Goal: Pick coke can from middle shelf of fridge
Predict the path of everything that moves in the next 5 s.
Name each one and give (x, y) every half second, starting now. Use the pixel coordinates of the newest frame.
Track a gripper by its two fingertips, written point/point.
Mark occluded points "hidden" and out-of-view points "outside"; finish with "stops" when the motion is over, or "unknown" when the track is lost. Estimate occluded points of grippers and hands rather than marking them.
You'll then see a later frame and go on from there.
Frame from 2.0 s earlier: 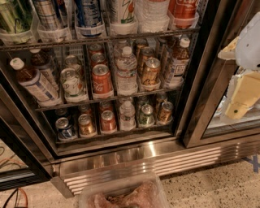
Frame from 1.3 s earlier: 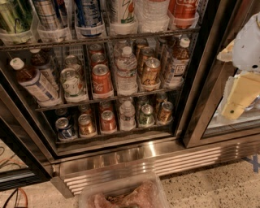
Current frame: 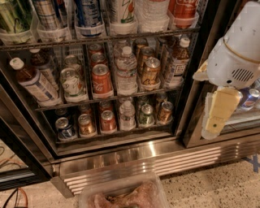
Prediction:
robot gripper with yellow fingers: (208, 136)/(194, 78) (185, 153)/(186, 95) (161, 167)/(180, 115) (154, 169)/(175, 119) (135, 167)/(162, 127) (126, 162)/(155, 126) (121, 158)/(150, 123) (110, 157)/(142, 125) (95, 149)/(129, 123) (93, 147)/(128, 123) (89, 141)/(125, 122)

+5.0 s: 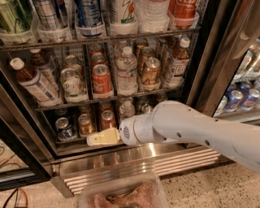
robot gripper with yellow fingers: (89, 141)/(125, 122) (93, 133)/(129, 119) (94, 130)/(132, 117) (93, 127)/(130, 115) (87, 119)/(125, 110) (84, 114)/(123, 106) (85, 111)/(123, 104) (92, 110)/(130, 102) (97, 109)/(133, 99) (90, 107)/(129, 94) (82, 106)/(123, 90)

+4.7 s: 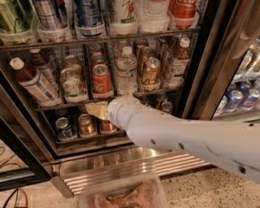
robot gripper with yellow fingers: (86, 107)/(127, 93) (80, 105)/(121, 88) (78, 102)/(117, 85) (79, 97)/(117, 82) (81, 90)/(116, 77) (82, 84)/(115, 71) (84, 80)/(114, 69) (86, 78)/(113, 69) (88, 77)/(114, 70) (90, 77)/(115, 70) (93, 77)/(117, 71)

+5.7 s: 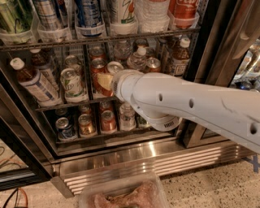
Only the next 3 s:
red Coca-Cola can: (110, 79) (108, 83) (107, 84) (107, 86) (110, 102) (112, 126) (112, 135)
robot gripper with yellow fingers: (98, 77)/(121, 73) (95, 79)/(119, 75) (94, 80)/(118, 76) (94, 82)/(118, 77) (97, 97)/(120, 93) (100, 120)/(123, 116) (100, 128)/(122, 125)

